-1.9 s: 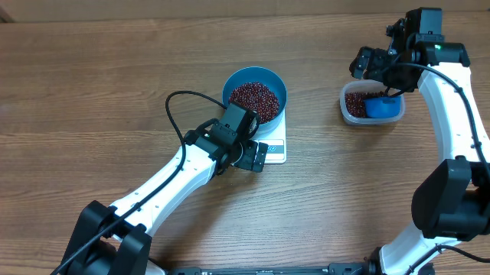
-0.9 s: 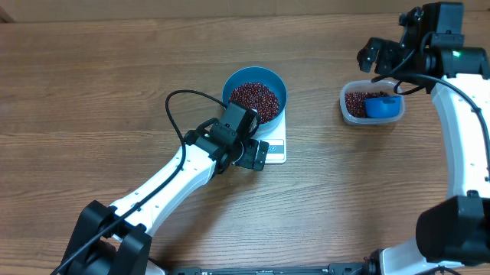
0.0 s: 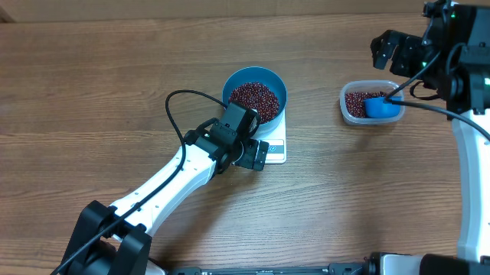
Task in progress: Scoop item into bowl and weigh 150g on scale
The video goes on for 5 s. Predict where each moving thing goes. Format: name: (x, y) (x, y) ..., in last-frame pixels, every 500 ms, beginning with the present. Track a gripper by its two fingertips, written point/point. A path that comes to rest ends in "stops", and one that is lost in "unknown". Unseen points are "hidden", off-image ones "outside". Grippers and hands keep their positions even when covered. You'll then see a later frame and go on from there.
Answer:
robot's right gripper: (375, 45)/(417, 54) (397, 43)/(445, 53) (396, 98)/(446, 111) (378, 122)/(423, 133) (345, 145)/(379, 150) (337, 167)/(369, 169) (344, 160)/(377, 161) (344, 158)/(383, 150) stops

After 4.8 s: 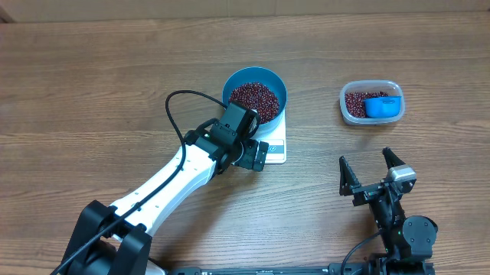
robot's left gripper: (227, 146)/(262, 155) (229, 144)/(263, 152) (224, 141)/(259, 151) (194, 115)/(238, 128) (168, 127)/(209, 134) (157, 149)/(194, 153) (144, 161)/(182, 161) stops

